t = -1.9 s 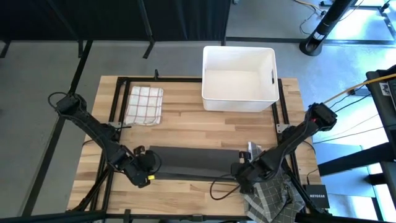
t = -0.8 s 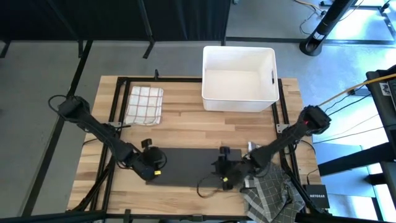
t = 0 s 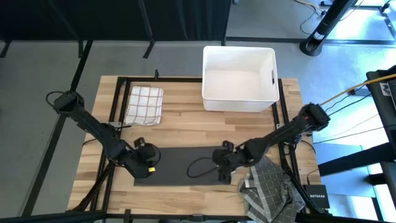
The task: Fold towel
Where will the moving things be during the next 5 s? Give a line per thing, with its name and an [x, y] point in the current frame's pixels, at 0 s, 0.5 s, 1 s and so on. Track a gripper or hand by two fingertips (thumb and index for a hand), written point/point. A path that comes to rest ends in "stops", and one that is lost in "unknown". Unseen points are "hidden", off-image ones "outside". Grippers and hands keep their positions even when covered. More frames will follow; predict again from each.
dark gray towel: [183, 166] [183, 166] [183, 166] [182, 166] [179, 166] [174, 165] [177, 162] [183, 160] [180, 161] [177, 162] [174, 162]
robot's left gripper: [154, 155]/[156, 162] [184, 155]/[185, 163] [186, 156]/[186, 162] [187, 155]/[187, 162] [192, 162]/[191, 169] [192, 160]/[192, 167] [184, 159]/[184, 166] [180, 161]/[180, 167] [184, 159]/[184, 166] [159, 162]/[160, 169] [162, 163]/[163, 169]
robot's right gripper: [215, 169]/[216, 162] [226, 162]/[230, 156] [227, 166]/[233, 161] [221, 167]/[225, 165] [216, 164]/[217, 163] [202, 160]/[202, 159] [203, 154]/[203, 153] [203, 154]/[204, 153] [188, 156]/[188, 155] [181, 161]/[181, 161] [171, 160]/[171, 159]

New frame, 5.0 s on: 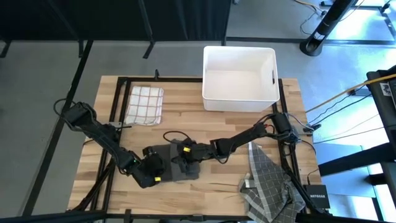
dark gray towel: [174, 162] [174, 162] [174, 162] [174, 162] [174, 162] [171, 161] [171, 160] [182, 161] [195, 164] [198, 162] [210, 153]
robot's left gripper: [162, 163]/[163, 169] [162, 162]/[163, 169] [159, 164]/[160, 170] [160, 154]/[161, 162] [162, 150]/[164, 156] [154, 145]/[157, 151] [158, 151]/[160, 157] [155, 155]/[157, 161] [165, 152]/[167, 159] [162, 151]/[164, 157] [162, 151]/[164, 157]
robot's right gripper: [171, 160]/[171, 159] [172, 161]/[172, 161] [170, 162]/[173, 160] [167, 167]/[169, 164] [172, 166]/[173, 159] [176, 168]/[177, 162] [173, 166]/[175, 160] [186, 164]/[186, 157] [200, 161]/[202, 155] [202, 170]/[204, 163] [220, 149]/[217, 143]

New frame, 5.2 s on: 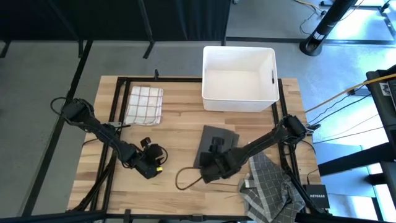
dark gray towel: [215, 149] [202, 144] [189, 138] [187, 130] [185, 118] [181, 99] stops
robot's left gripper: [162, 152]/[164, 158] [162, 153]/[163, 160] [164, 148]/[166, 155] [179, 138]/[180, 144] [172, 116]/[175, 121] [171, 97]/[174, 102] [176, 118]/[178, 124] [168, 134]/[169, 141] stops
robot's right gripper: [209, 156]/[209, 149] [213, 156]/[214, 149] [190, 141]/[191, 135] [204, 157]/[205, 150] [208, 170]/[210, 163] [208, 168]/[209, 161] [209, 171]/[210, 164] [243, 162]/[249, 155] [249, 165]/[256, 160] [236, 158]/[236, 158] [219, 166]/[220, 164]

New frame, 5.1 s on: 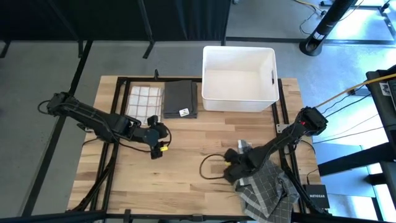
gray checked towel: [265, 186] [260, 186] [256, 185] [244, 178] [232, 171] [225, 167] [220, 166] [215, 164] stops
robot's left gripper: [169, 135]/[170, 142] [169, 136]/[170, 143] [170, 135]/[170, 142] [178, 141]/[177, 149] [188, 142]/[188, 149] [187, 143]/[187, 149] [183, 143]/[183, 143] [178, 142]/[178, 142] stops
robot's right gripper: [230, 168]/[233, 165] [241, 165]/[248, 159] [234, 160]/[234, 159] [203, 150]/[203, 150] [201, 150]/[202, 149] [200, 150]/[200, 150] [201, 162]/[203, 157] [201, 169]/[202, 162] [213, 185]/[214, 179] [211, 191]/[211, 184] [197, 179]/[196, 172]

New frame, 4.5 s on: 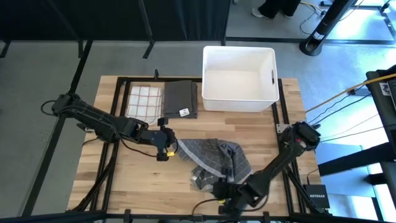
gray checked towel: [216, 163] [216, 163] [215, 162] [202, 157] [197, 154] [200, 155] [203, 157] [206, 160] [208, 161] [210, 162] [211, 162]
bystander's hand: outside outside outside outside outside outside outside outside outside [294, 1]/[296, 4] [315, 6]/[316, 11]
robot's left gripper: [177, 140]/[177, 140] [177, 140]/[177, 140] [178, 136]/[178, 136] [165, 115]/[165, 116] [153, 108]/[153, 108] [152, 108]/[152, 108] [153, 110]/[153, 110] [164, 123]/[164, 123] [172, 131]/[172, 131] [175, 131]/[176, 131] [174, 133]/[174, 134]
robot's right gripper: [211, 191]/[211, 184] [197, 179]/[196, 172] [195, 179]/[195, 178] [214, 187]/[214, 187] [246, 169]/[247, 168] [263, 179]/[263, 179] [264, 188]/[268, 183] [200, 167]/[203, 159] [178, 151]/[181, 143] [176, 136]/[180, 130] [190, 135]/[190, 135]

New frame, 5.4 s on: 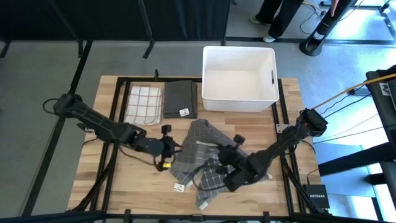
gray checked towel: [212, 162] [213, 162] [213, 162] [212, 161] [210, 161] [204, 161] [201, 160] [205, 154] [223, 149] [240, 162] [229, 155]
bystander's hand: [332, 10]/[332, 16] outside outside outside outside [316, 2]/[317, 7] outside outside [347, 15]/[346, 20] [382, 24]/[386, 27] outside
robot's left gripper: [182, 147]/[182, 150] [180, 157]/[180, 164] [175, 176]/[177, 182] [174, 163]/[177, 168] [174, 162]/[174, 163] [156, 143]/[156, 143] [158, 129]/[158, 129] [157, 111]/[157, 111] [147, 77]/[147, 77] [162, 109]/[163, 110] [184, 129]/[186, 135]
robot's right gripper: [216, 145]/[216, 144] [229, 151]/[229, 151] [225, 150]/[225, 150] [221, 148]/[222, 148] [221, 154]/[221, 153] [221, 154]/[222, 154] [230, 150]/[230, 150] [246, 128]/[246, 128] [265, 100]/[265, 100] [249, 130]/[249, 129] [227, 119]/[227, 119]

